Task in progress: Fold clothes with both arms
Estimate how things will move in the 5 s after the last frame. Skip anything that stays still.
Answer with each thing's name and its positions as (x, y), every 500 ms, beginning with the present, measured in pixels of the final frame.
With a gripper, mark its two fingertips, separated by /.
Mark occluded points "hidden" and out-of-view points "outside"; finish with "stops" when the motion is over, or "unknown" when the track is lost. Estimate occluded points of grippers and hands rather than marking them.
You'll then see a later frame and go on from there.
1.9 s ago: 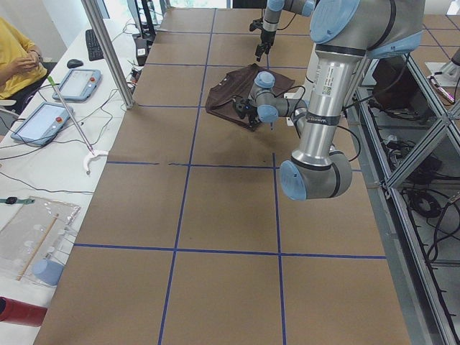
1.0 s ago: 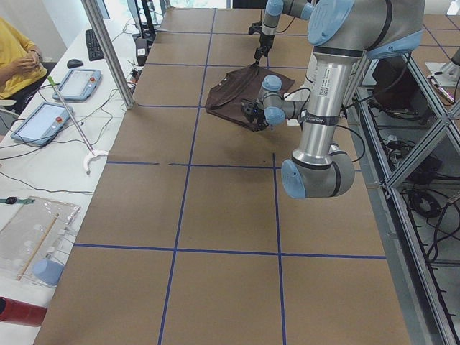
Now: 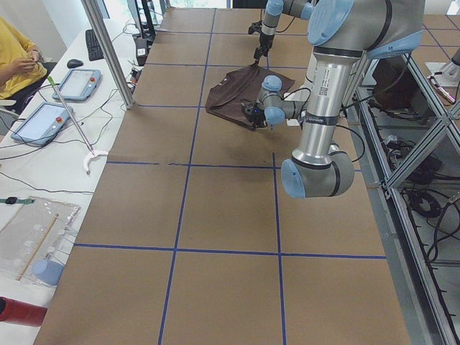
dark brown T-shirt: (244, 94) (237, 99) (230, 103) (224, 107) (218, 110) (213, 112) stops
robot's left gripper: (255, 128)/(253, 126) (247, 126)/(247, 126) (217, 127)/(217, 127) (178, 122)/(178, 122) (167, 122)/(167, 120) (168, 123)/(167, 116) (174, 119)/(174, 111) (176, 116)/(175, 109) (176, 114)/(176, 107) (177, 110)/(177, 102) (177, 109)/(177, 102)
robot's right gripper: (257, 64)/(265, 56) (258, 64)/(265, 57) (257, 64)/(264, 57) (253, 63)/(260, 57) (251, 67)/(258, 61) (247, 85)/(253, 78) (249, 96)/(250, 86) (252, 99)/(250, 89) (252, 96)/(249, 85) (253, 83)/(249, 72) (250, 89)/(252, 80)

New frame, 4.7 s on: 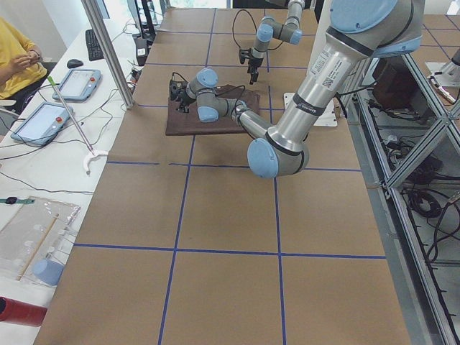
robot's left gripper: (177, 109)/(177, 101) (177, 110)/(177, 102) (178, 110)/(177, 102) (178, 110)/(177, 102) (180, 109)/(179, 101) (181, 109)/(181, 101) (182, 109)/(182, 101) (183, 109)/(182, 101) (183, 110)/(182, 102) (187, 110)/(186, 102) (219, 113)/(217, 104)
robot's right gripper: (251, 84)/(249, 73) (250, 93)/(255, 87) (247, 92)/(255, 89) (244, 89)/(252, 89) (244, 91)/(251, 90) (248, 93)/(255, 90) (250, 94)/(257, 90) (250, 95)/(257, 91) (251, 94)/(251, 94) (252, 93)/(252, 93) (261, 88)/(261, 88)

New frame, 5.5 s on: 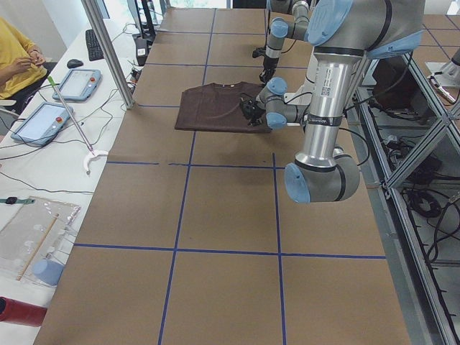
dark brown T-shirt: (224, 108) (224, 108) (224, 108) (224, 108) (224, 108) (224, 108) (221, 107) (218, 107) (211, 108) (207, 107) (197, 106)
robot's left gripper: (249, 124)/(245, 116) (262, 136)/(257, 127) (266, 134)/(261, 126) (269, 133)/(265, 126) (271, 133)/(267, 127) (271, 133)/(268, 128) (270, 125)/(270, 125) (260, 100)/(259, 100) (226, 92)/(226, 91) (206, 100)/(206, 100) (174, 118)/(174, 117)
robot's right gripper: (264, 87)/(264, 87) (264, 87)/(264, 87) (265, 87)/(265, 87) (265, 87)/(265, 87) (265, 87)/(265, 87) (265, 87)/(265, 87) (265, 86)/(265, 86) (259, 79)/(259, 79) (233, 71)/(233, 71) (208, 76)/(208, 75) (177, 79)/(178, 78)

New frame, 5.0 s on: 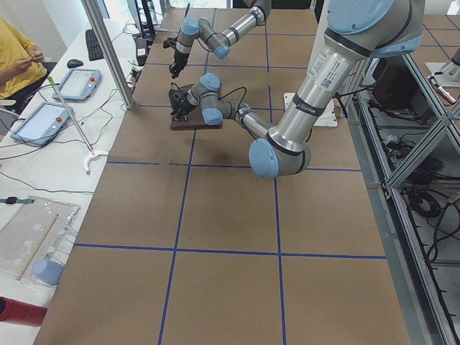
robot's left gripper: (174, 118)/(173, 116) (180, 122)/(177, 106) (193, 140)/(196, 123) (183, 168)/(195, 150) (177, 204)/(191, 184) (187, 227)/(199, 204) (205, 247)/(213, 223) (211, 245)/(218, 220) (215, 242)/(221, 218) (209, 240)/(216, 216) (208, 240)/(215, 216)
robot's right gripper: (175, 79)/(177, 77) (168, 68)/(176, 64) (180, 45)/(184, 39) (191, 11)/(192, 4) (212, 3)/outside (223, 10)/(222, 4) (228, 12)/(227, 5) (229, 15)/(229, 9) (230, 16)/(228, 10) (228, 15)/(227, 10) (227, 13)/(226, 7)

